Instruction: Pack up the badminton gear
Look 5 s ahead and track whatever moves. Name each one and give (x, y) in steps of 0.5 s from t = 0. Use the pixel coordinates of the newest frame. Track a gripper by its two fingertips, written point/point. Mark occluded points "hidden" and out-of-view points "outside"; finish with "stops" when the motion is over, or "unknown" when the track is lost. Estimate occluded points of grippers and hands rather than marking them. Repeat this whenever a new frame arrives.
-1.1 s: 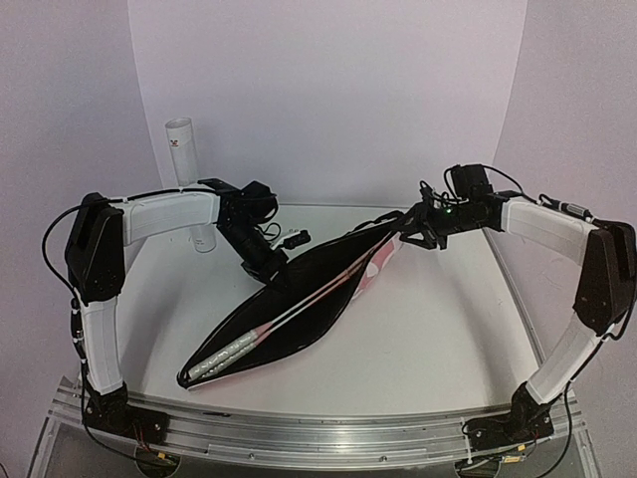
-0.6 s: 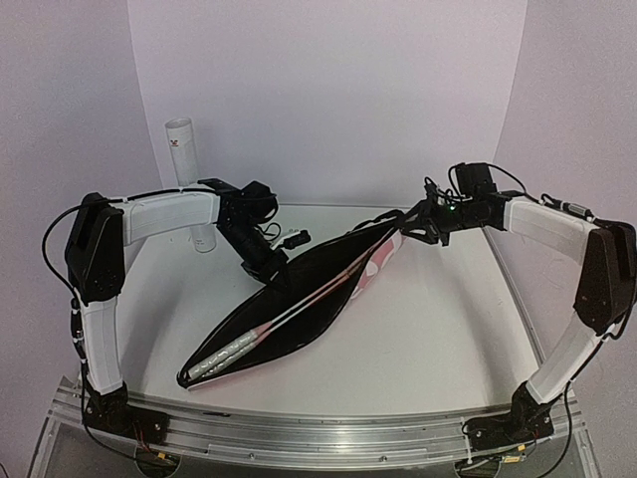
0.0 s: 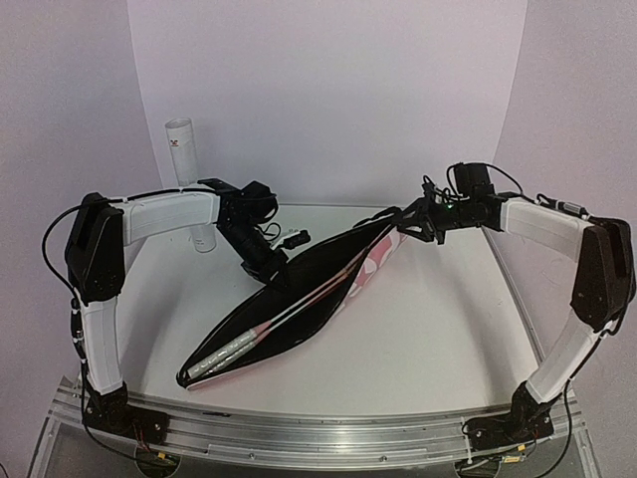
pink racket bag: (297, 297) (297, 295) (299, 293) (303, 290) (307, 282) (309, 276) (307, 278) (306, 276) (307, 274) (315, 255) (316, 236)
robot's left gripper: (289, 292)/(290, 292) (289, 292)/(290, 292) (289, 292)/(289, 292) (299, 281)/(299, 281) (311, 268)/(311, 269) (306, 254)/(314, 255) (309, 212)/(326, 211) (320, 224)/(337, 225) (334, 222)/(335, 222) (322, 201)/(323, 201) (314, 191)/(315, 190)
robot's right gripper: (393, 221)/(398, 229) (394, 223)/(394, 223) (388, 223)/(388, 223) (345, 225)/(345, 225) (323, 234)/(323, 234) (324, 244)/(324, 244) (317, 245)/(317, 245) (314, 243)/(314, 243) (314, 243)/(314, 243) (297, 252)/(297, 252) (286, 301)/(286, 301)

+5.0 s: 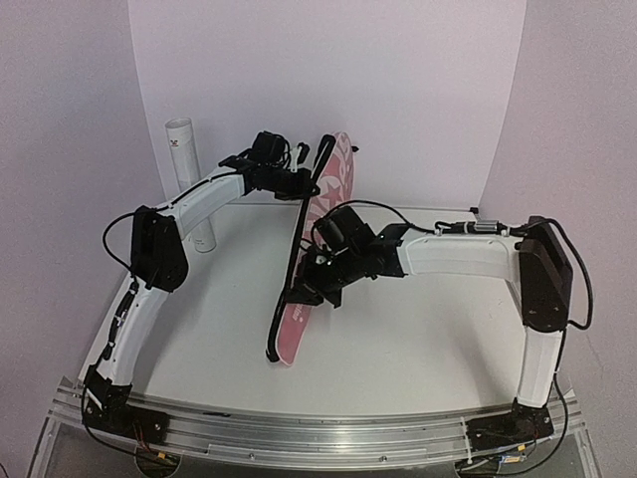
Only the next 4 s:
pink racket bag: (316, 236) (316, 235) (316, 235) (294, 243) (290, 259) (302, 278) stops
robot's left gripper: (314, 191)/(315, 190) (314, 187)/(315, 187) (315, 192)/(317, 192) (307, 190)/(308, 191) (333, 256)/(333, 257) (342, 255)/(363, 273) (292, 210)/(315, 231) (156, 258)/(188, 258) (127, 273)/(161, 274)
robot's right gripper: (286, 301)/(286, 301) (269, 359)/(269, 359) (274, 372)/(276, 372) (311, 308)/(340, 314) (374, 280)/(404, 290) (399, 274)/(428, 286) (433, 242)/(458, 254) (459, 248)/(481, 258) (462, 273)/(487, 275)

